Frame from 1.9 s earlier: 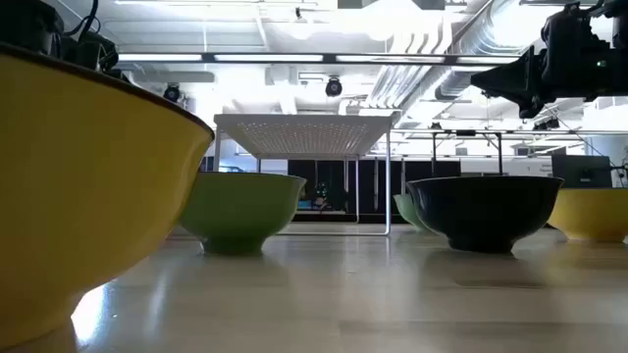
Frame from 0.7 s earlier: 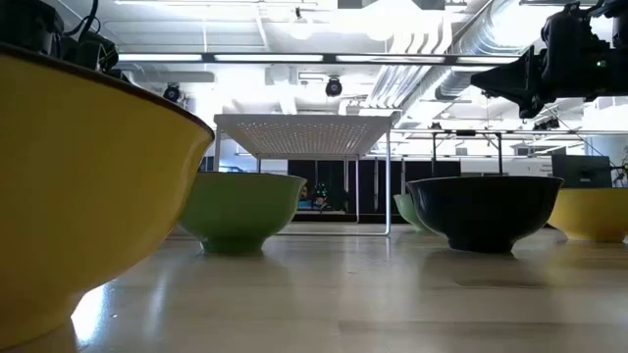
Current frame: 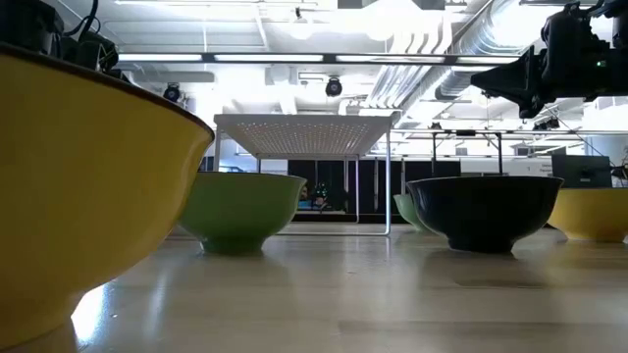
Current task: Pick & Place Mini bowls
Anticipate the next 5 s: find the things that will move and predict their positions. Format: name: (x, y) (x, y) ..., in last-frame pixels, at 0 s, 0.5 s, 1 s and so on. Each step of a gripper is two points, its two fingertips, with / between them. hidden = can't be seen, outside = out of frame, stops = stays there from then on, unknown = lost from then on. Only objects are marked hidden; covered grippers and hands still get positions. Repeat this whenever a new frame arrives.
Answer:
robot's right gripper: (470, 81)/(470, 81) (473, 57)/(473, 57) (476, 22)/(476, 22) (459, 78)/(462, 81) (435, 119)/(448, 125) (421, 140)/(426, 142) (461, 165)/(461, 165) (467, 189)/(459, 190) (472, 199)/(465, 200) (482, 205)/(479, 205) (466, 189)/(466, 189)

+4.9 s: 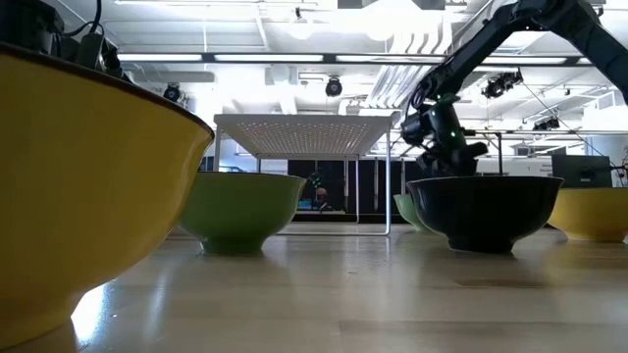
yellow bowl: hidden (433, 184) (379, 113) hidden hidden hidden hidden hidden hidden hidden hidden
robot's right gripper: (472, 193)/(472, 193) (442, 172)/(442, 172) (393, 108)/(393, 108) (335, 113)/(335, 113) (333, 126)/(333, 127) (334, 127)/(336, 128) (330, 125)/(333, 127) (326, 122)/(331, 126) (322, 115)/(333, 124) (328, 75)/(329, 75) (302, 32)/(302, 32)

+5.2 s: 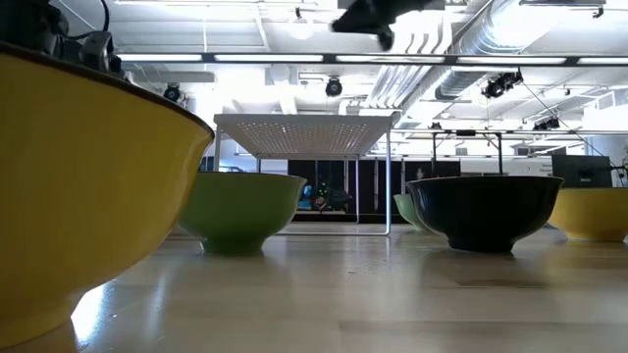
black bowl: hidden hidden hidden hidden hidden hidden hidden (120, 118) (136, 56) (186, 38) (267, 77)
robot's left gripper: (171, 110)/(171, 110) (153, 93)/(153, 93) (120, 101)/(120, 101) (86, 140)/(85, 139) (100, 167)/(78, 155) (89, 179)/(68, 168) (54, 201)/(31, 193) (76, 170)/(75, 169) (154, 117)/(153, 116) (211, 51)/(212, 51) (255, 93)/(256, 92)
robot's right gripper: (335, 26)/(335, 26) (401, 31)/(401, 32) (406, 28)/(406, 28) (406, 28)/(406, 28) (406, 29)/(406, 29) (406, 29)/(406, 29) (406, 28)/(406, 28) (405, 27)/(405, 27) (404, 22)/(404, 22) (404, 20)/(404, 20) (403, 16)/(403, 16)

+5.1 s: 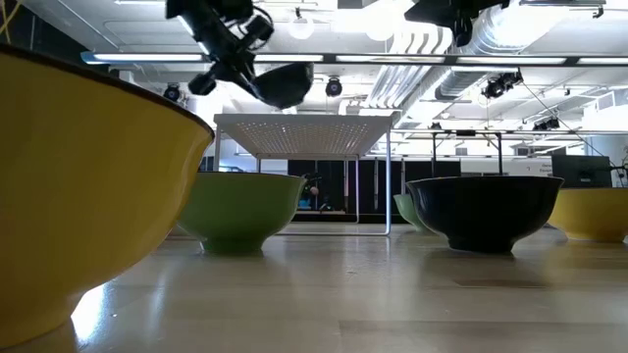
black bowl: (283, 85) (300, 102) (307, 112) (311, 116) stops
robot's left gripper: (260, 96)/(261, 95) (271, 110)/(272, 110) (278, 119)/(279, 118) (280, 122)/(283, 120) (270, 112)/(280, 107) (282, 85)/(287, 81) (286, 48)/(286, 47) (291, 44)/(291, 44) (233, 45)/(233, 45) (219, 58)/(219, 58) (227, 57)/(227, 57)
robot's right gripper: (403, 17)/(403, 17) (403, 17)/(403, 17) (402, 10)/(402, 10) (401, 6)/(401, 6) (401, 7)/(401, 7) (401, 8)/(401, 8) (402, 9)/(402, 9) (400, 12)/(400, 12) (405, 42)/(406, 42) (460, 43)/(455, 60) (584, 99)/(574, 122)

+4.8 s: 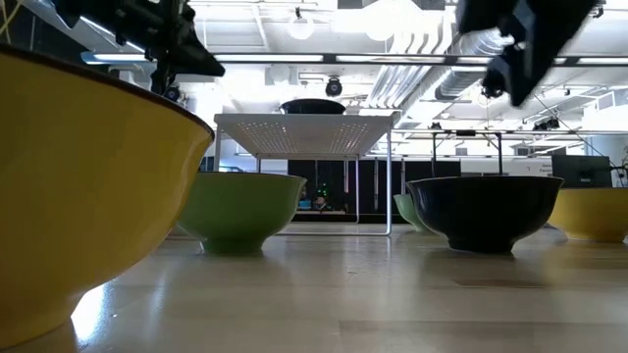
green bowl: hidden hidden hidden hidden hidden hidden (317, 73) (317, 81) (318, 90) stops
robot's left gripper: (224, 71)/(224, 71) (221, 54)/(221, 54) (218, 54)/(218, 54) (215, 51)/(215, 51) (186, 18)/(186, 18) (180, 7)/(180, 7) (179, 7)/(179, 7) (178, 11)/(178, 11) stops
robot's right gripper: (537, 80)/(522, 105) outside outside outside outside outside (332, 67)/(332, 67) (330, 80)/(330, 80) (339, 99)/(338, 99) (331, 96)/(323, 95) (317, 39)/(314, 42)

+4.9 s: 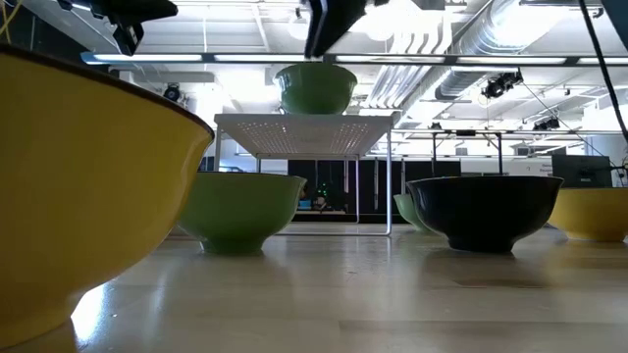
black bowl: (485, 213) (485, 213) (485, 213) (485, 213) (485, 213) (485, 213) (485, 213) (485, 213) (485, 213) (485, 206) (486, 188)
robot's left gripper: (178, 12)/(178, 12) (183, 26)/(183, 26) (189, 35)/(189, 35) (198, 43)/(198, 43) (199, 46)/(199, 46) (199, 47)/(199, 46) (201, 48)/(201, 48) (210, 47)/(210, 47) (213, 50)/(213, 49) (212, 48)/(212, 48) (208, 55)/(208, 55)
robot's right gripper: (317, 56)/(311, 57) (333, 25)/(333, 26) (334, 43)/(335, 44) (324, 87)/(324, 87) (312, 116)/(312, 116) (312, 105)/(312, 105) (299, 30)/(299, 30) (384, 0)/(384, 0) (469, 20)/(464, 32) (580, 149)/(538, 154) (547, 219)/(527, 215)

